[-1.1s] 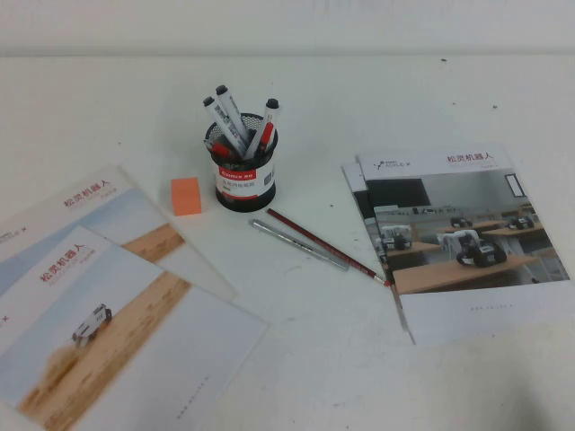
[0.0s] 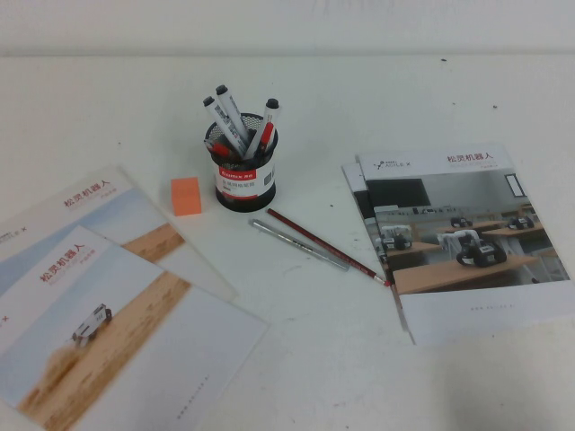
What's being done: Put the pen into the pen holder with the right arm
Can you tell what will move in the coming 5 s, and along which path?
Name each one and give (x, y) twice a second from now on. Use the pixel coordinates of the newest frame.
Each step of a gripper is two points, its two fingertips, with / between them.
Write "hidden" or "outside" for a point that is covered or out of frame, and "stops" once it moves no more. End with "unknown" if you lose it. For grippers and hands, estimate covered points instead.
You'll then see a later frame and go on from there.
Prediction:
silver pen: (299, 244) (299, 244) (299, 244) (299, 244) (299, 244) (299, 244) (299, 244) (299, 244) (302, 242) (298, 209) (262, 139)
robot's right gripper: outside outside outside (489, 246)/(489, 246) (358, 244)/(358, 244) (290, 246)/(303, 226) (290, 255)/(300, 234) (293, 255)/(303, 234) (296, 251)/(298, 247) (296, 201)/(300, 197) (254, 131)/(259, 128)

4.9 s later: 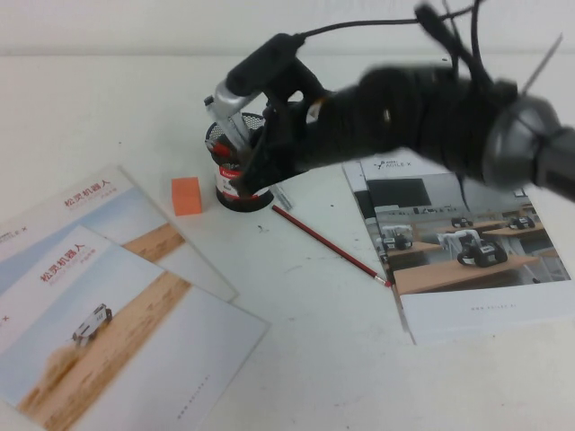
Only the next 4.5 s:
silver pen: (259, 166) (266, 59) (245, 82) (253, 128) stops
robot's right gripper: (245, 156)/(250, 152) (260, 51)/(265, 50) (237, 70)/(252, 66) (240, 39)/(246, 38) (343, 76)/(343, 76) (430, 202)/(430, 201) (513, 293)/(513, 293) outside outside outside

